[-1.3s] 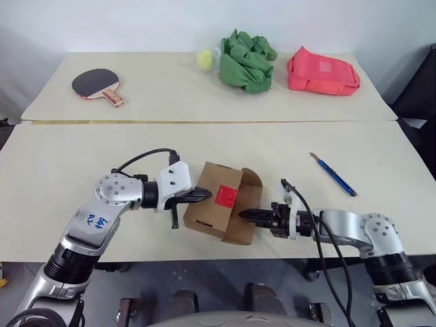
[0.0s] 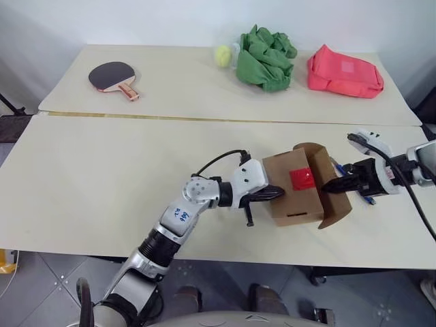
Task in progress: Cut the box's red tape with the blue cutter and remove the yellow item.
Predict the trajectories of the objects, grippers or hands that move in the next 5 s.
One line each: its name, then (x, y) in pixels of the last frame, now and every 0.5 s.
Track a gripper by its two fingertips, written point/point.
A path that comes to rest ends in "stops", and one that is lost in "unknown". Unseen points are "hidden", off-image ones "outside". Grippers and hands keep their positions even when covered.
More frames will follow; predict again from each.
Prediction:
brown cardboard box with red tape: (305, 186) (302, 180) (295, 183) (296, 184) (295, 183) (282, 184) (273, 185) (266, 184) (271, 184) (268, 183) (272, 184)
yellow plush toy: hidden hidden hidden hidden hidden (246, 193) (237, 195) (230, 196) (236, 195) stops
left gripper: (285, 192)/(283, 190) (267, 193)/(265, 191) (256, 186)/(254, 184) (282, 197)/(280, 195) (276, 198)/(274, 196) (241, 205)/(239, 201) (209, 202)/(204, 195) (142, 214)/(126, 194) (149, 217)/(140, 186) (219, 201)/(216, 168) (233, 207)/(237, 179)
right gripper: (321, 188)/(323, 189) (319, 178)/(321, 179) (315, 176)/(317, 177) (314, 176)/(316, 178) (314, 175)/(316, 176) (312, 175)/(314, 176) (297, 177)/(299, 179) (342, 130)/(335, 152) (323, 145)/(322, 187) (316, 157)/(312, 202) (317, 158)/(308, 201)

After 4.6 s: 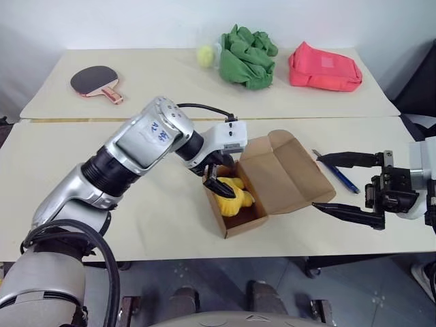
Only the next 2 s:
brown cardboard box with red tape: (266, 183) (273, 185) (274, 174) (267, 178) (260, 182)
yellow plush toy: (231, 196) (236, 196) (248, 185) (181, 179) (115, 173)
left gripper: (235, 197)/(233, 164) (233, 210)/(238, 183) (247, 187)/(247, 180) (183, 182)/(177, 176) (118, 177)/(107, 171)
right gripper: (316, 159)/(311, 203) (317, 157)/(307, 200) (316, 157)/(304, 200) (287, 160)/(279, 205) (257, 164)/(254, 211)

